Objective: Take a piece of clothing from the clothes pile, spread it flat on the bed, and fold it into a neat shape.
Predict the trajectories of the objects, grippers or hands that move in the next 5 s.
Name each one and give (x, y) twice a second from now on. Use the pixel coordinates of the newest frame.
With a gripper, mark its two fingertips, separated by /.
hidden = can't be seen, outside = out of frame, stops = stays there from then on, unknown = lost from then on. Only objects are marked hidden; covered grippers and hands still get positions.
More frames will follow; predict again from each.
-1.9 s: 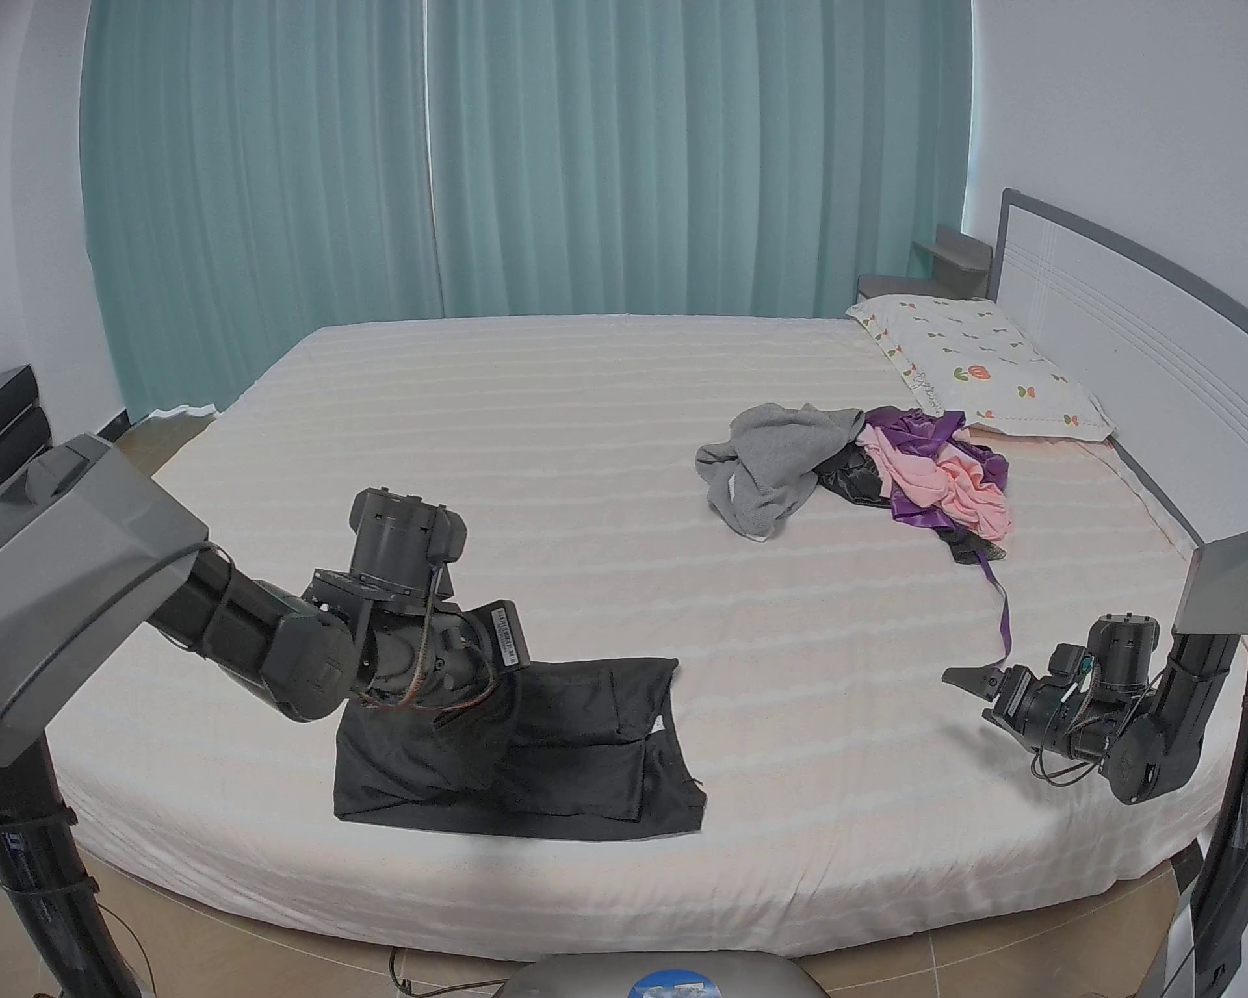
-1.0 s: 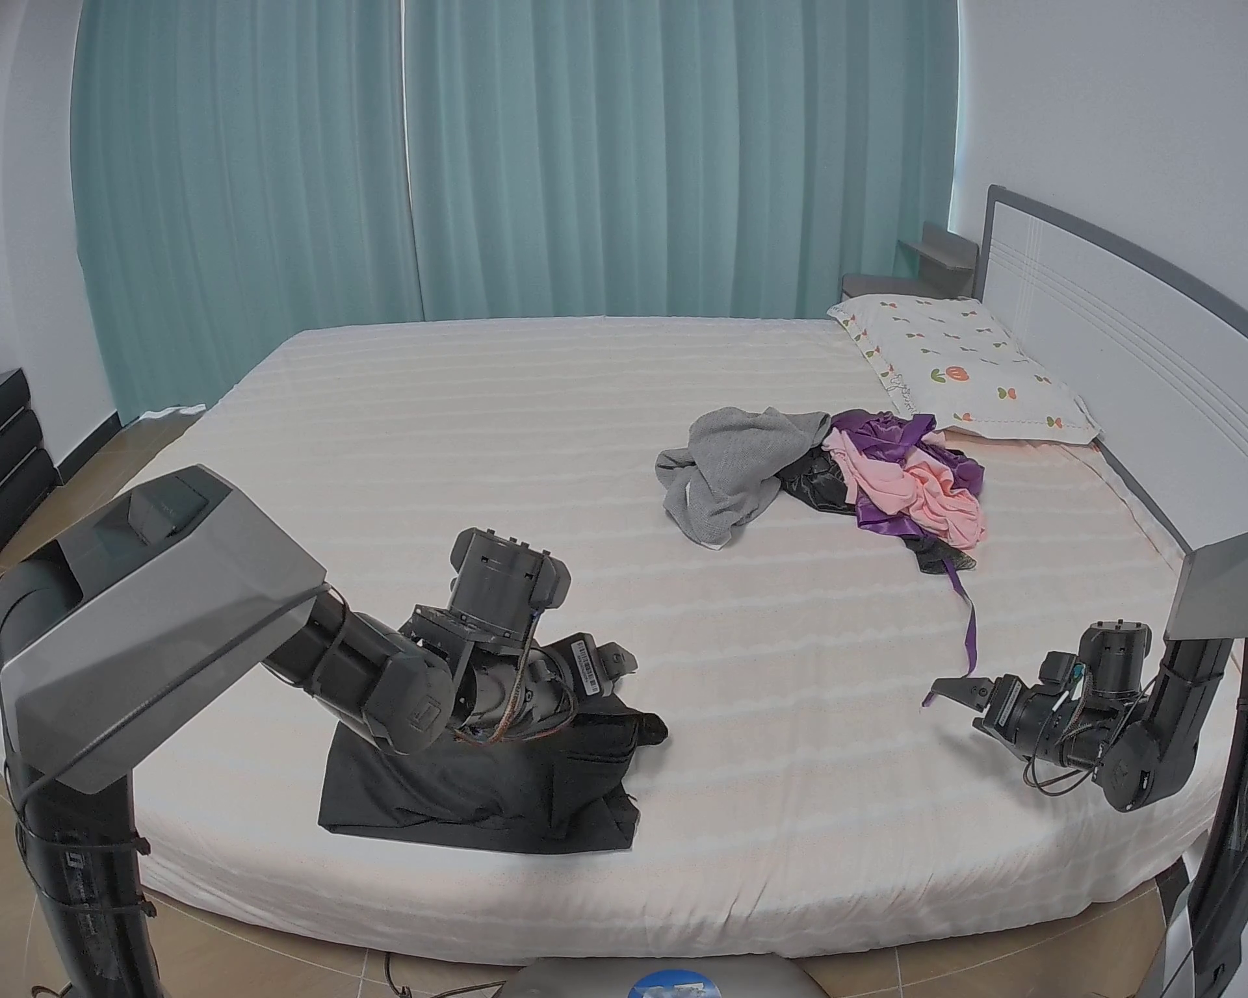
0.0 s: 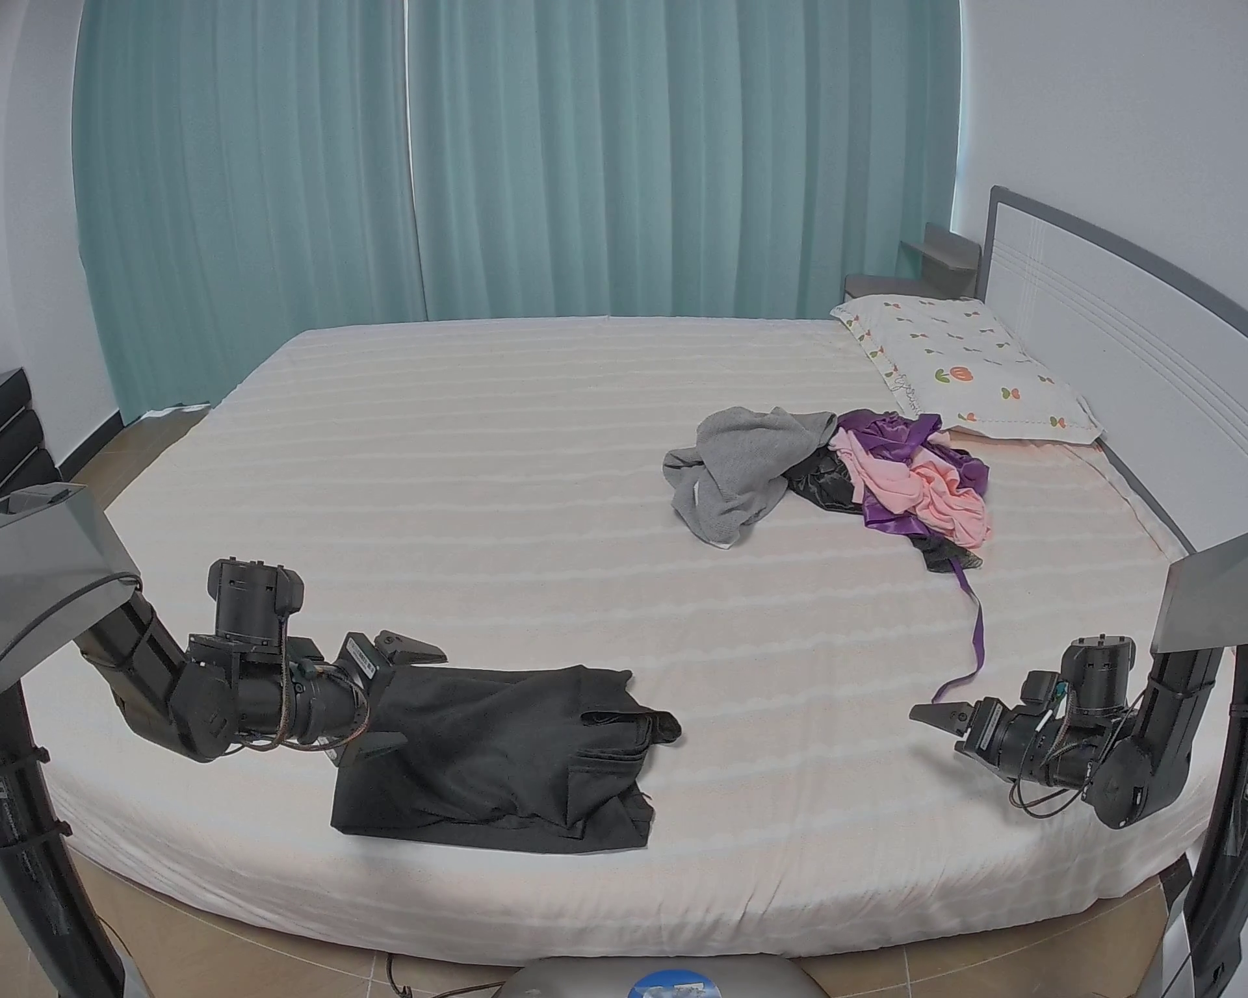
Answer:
black garment: (503, 762) (581, 762) (679, 762) (706, 770) (706, 770) (706, 770) (706, 770) (706, 770) (708, 784) (710, 807) (711, 805)
robot's right gripper: (912, 715)/(956, 748) (883, 726)/(936, 754) (824, 737)/(889, 756) (815, 749)/(886, 766) (870, 769)/(942, 773) (843, 746)/(912, 761) (894, 779)/(899, 780) (861, 751)/(916, 760) (780, 703)/(844, 732) (764, 712)/(829, 742) (833, 646)/(887, 686)

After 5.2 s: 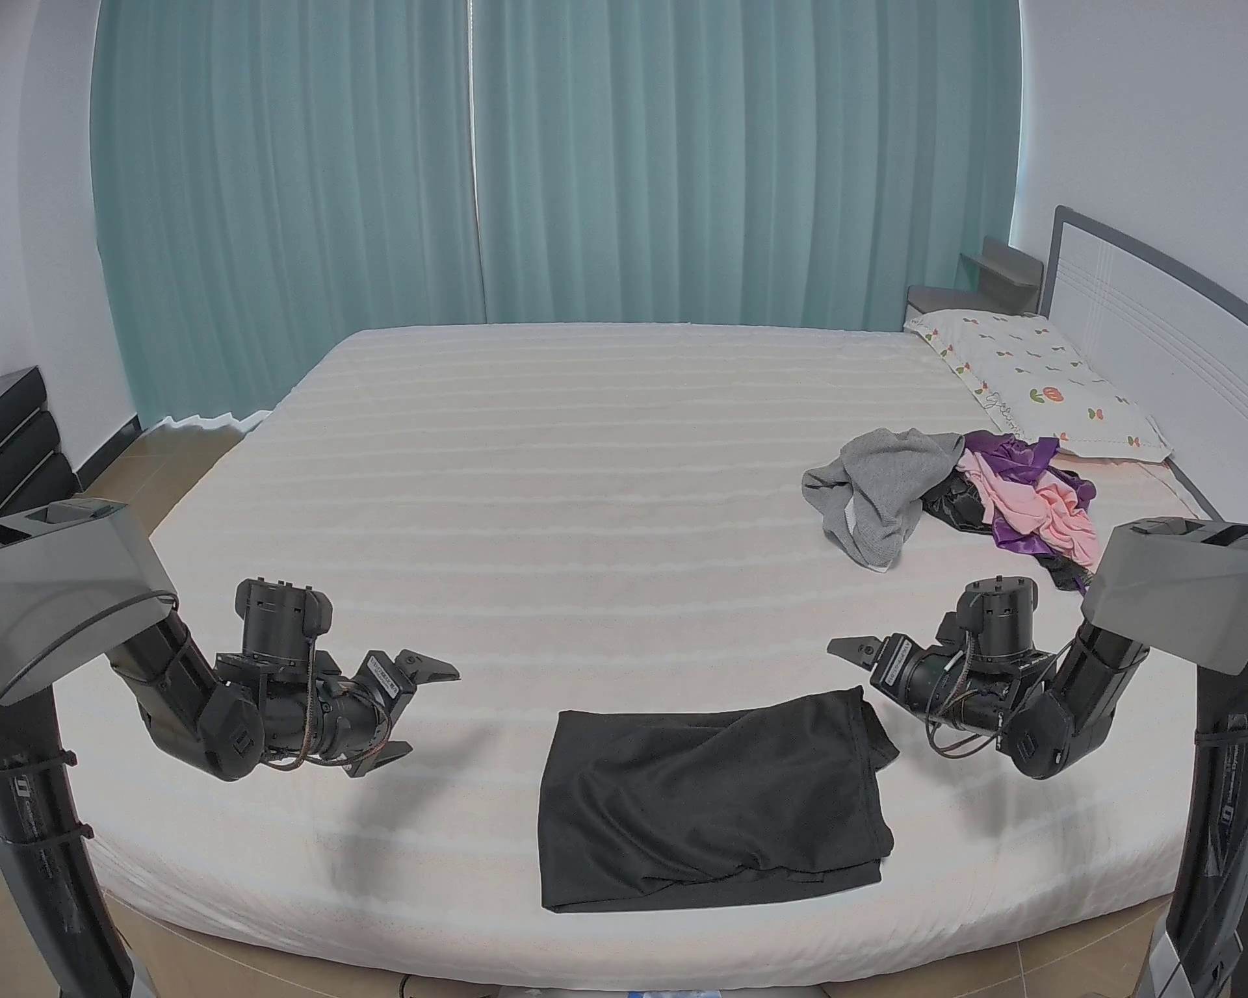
black garment: (712, 805) (712, 805) (720, 801) (720, 801) (719, 800) (716, 799) (712, 799) (711, 795) (708, 774) stops
robot's left gripper: (410, 747)/(456, 677) (427, 747)/(477, 679) (489, 732)/(556, 680) (536, 739)/(611, 696) (569, 730)/(574, 728) (540, 720)/(544, 718) (516, 737)/(560, 706) (478, 776)/(542, 714) (478, 790)/(541, 726) stops
robot's right gripper: (831, 652)/(885, 691) (850, 705)/(853, 707) (884, 697)/(887, 699) (883, 703)/(886, 705) (885, 700)/(888, 702) (882, 693)/(885, 695) (861, 670)/(902, 700) (868, 741)/(920, 774) (846, 792)/(899, 815) (853, 793)/(887, 808) (885, 796)/(888, 797)

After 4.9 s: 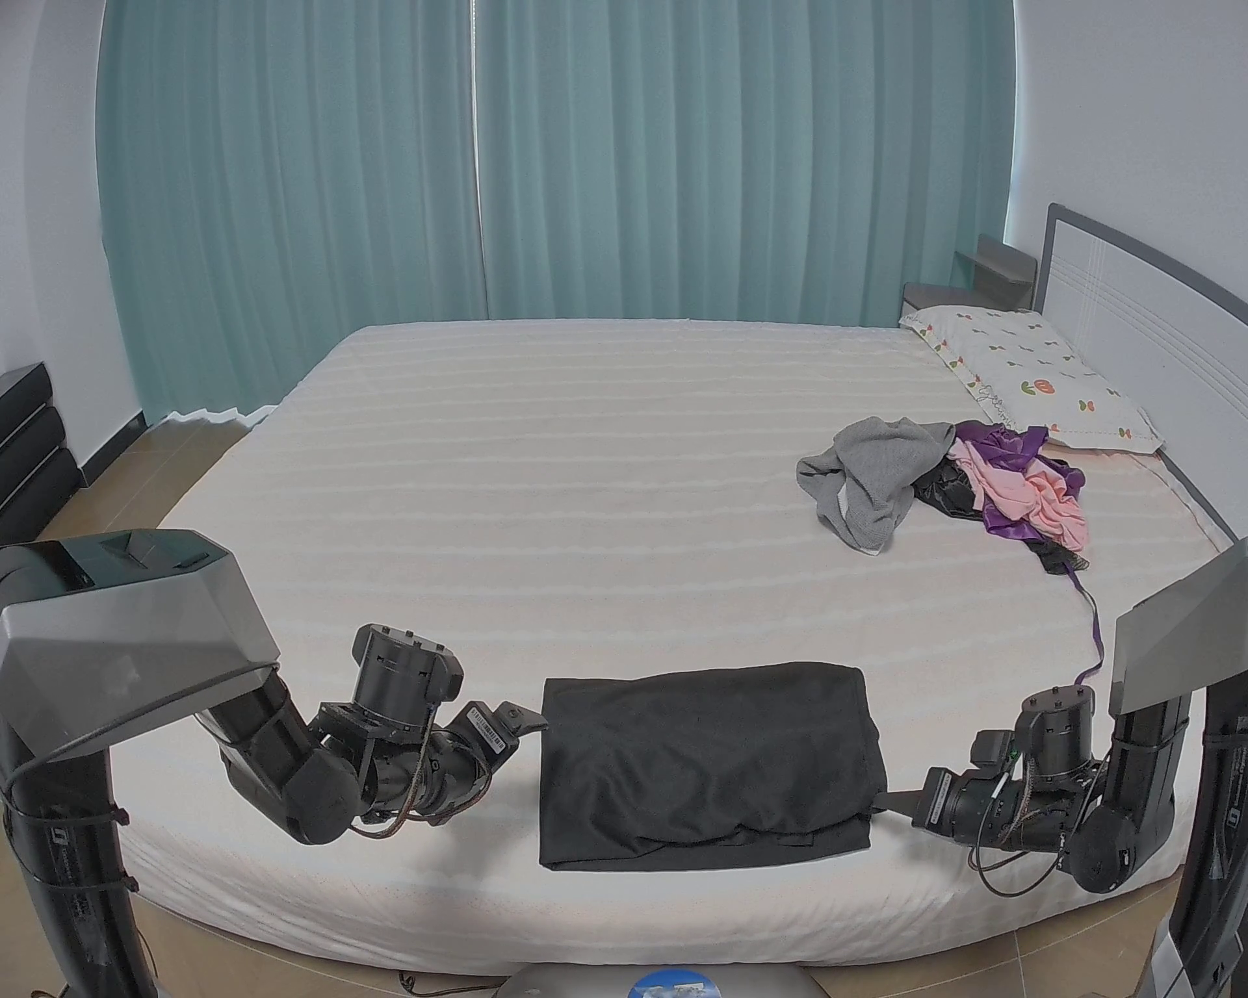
robot's left gripper: (478, 789)/(541, 726) (479, 789)/(542, 725) (479, 789)/(542, 726) (480, 788)/(542, 724) (480, 788)/(542, 724) (479, 788)/(542, 724) (479, 788)/(542, 725) (479, 789)/(542, 725) (479, 789)/(542, 725) (483, 781)/(546, 717) (507, 738)/(577, 693)
robot's right gripper: (880, 801)/(882, 803) (907, 793)/(909, 794) (899, 809)/(921, 815) (861, 715)/(909, 738) (840, 663)/(880, 695) (865, 672)/(867, 674) (877, 667)/(879, 669) (881, 668)/(884, 670) (882, 671)/(884, 673) (865, 652)/(904, 693) (862, 651)/(901, 692)

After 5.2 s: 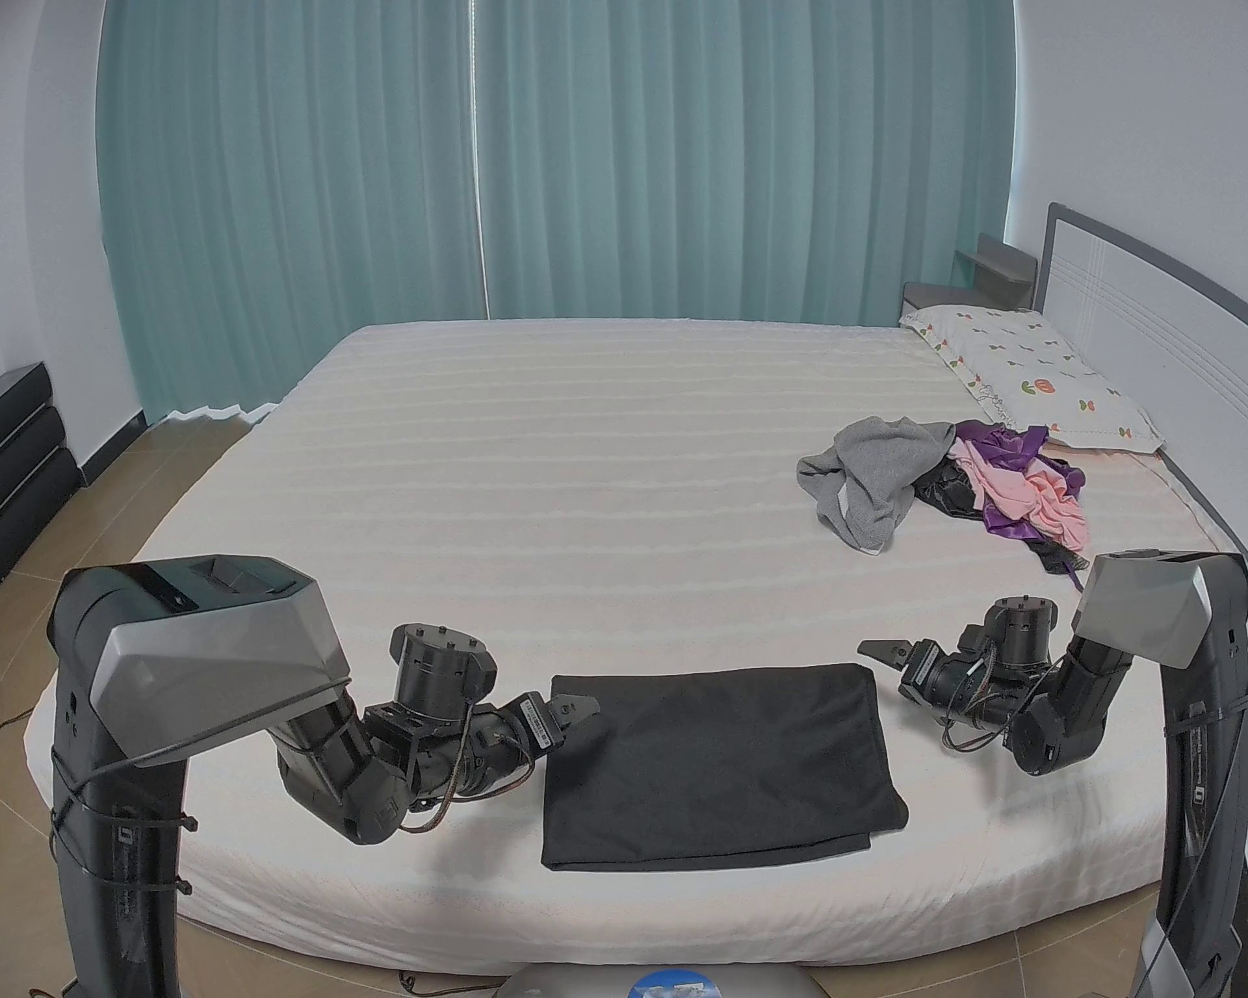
black garment: (720, 766) (720, 766) (720, 766) (718, 767) (716, 768) (714, 769) (713, 770) (712, 772) (701, 773) (699, 777) (698, 785)
robot's left gripper: (521, 747)/(592, 708) (540, 763)/(613, 727) (564, 757)/(595, 742) (568, 750)/(573, 747) (564, 751)/(569, 748) (563, 749)/(568, 747) (559, 748)/(563, 745) (547, 752)/(551, 749) (533, 758)/(538, 755) (530, 764)/(535, 761) (518, 780)/(547, 763)

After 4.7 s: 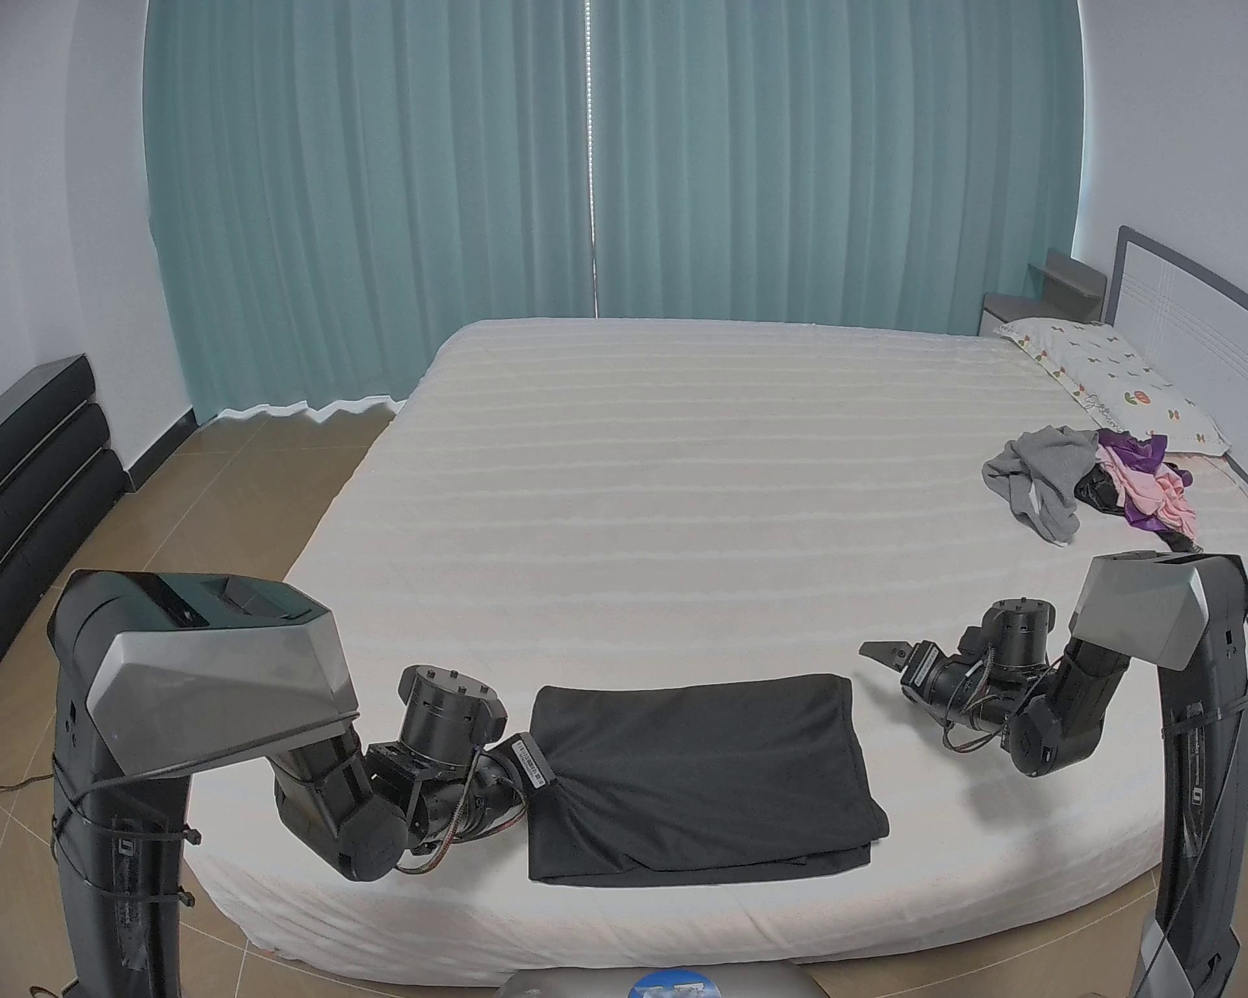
robot's left gripper: (530, 770)/(535, 768) (498, 791)/(570, 750) (455, 766)/(524, 716) (337, 686)/(412, 636) (159, 614)/(244, 572) (45, 660)/(119, 639) outside/(19, 739) outside outside/(62, 809) (51, 818)/(141, 873) (44, 822)/(128, 862)
robot's right gripper: (861, 654)/(901, 694) (861, 654)/(901, 694) (869, 644)/(915, 683) (963, 569)/(1018, 605) (1112, 592)/(1163, 604) (1154, 774)/(1212, 738) (1220, 825)/outside (1239, 791)/outside (1159, 856)/(1238, 781) (1163, 853)/(1233, 800) (1169, 847)/(1239, 797)

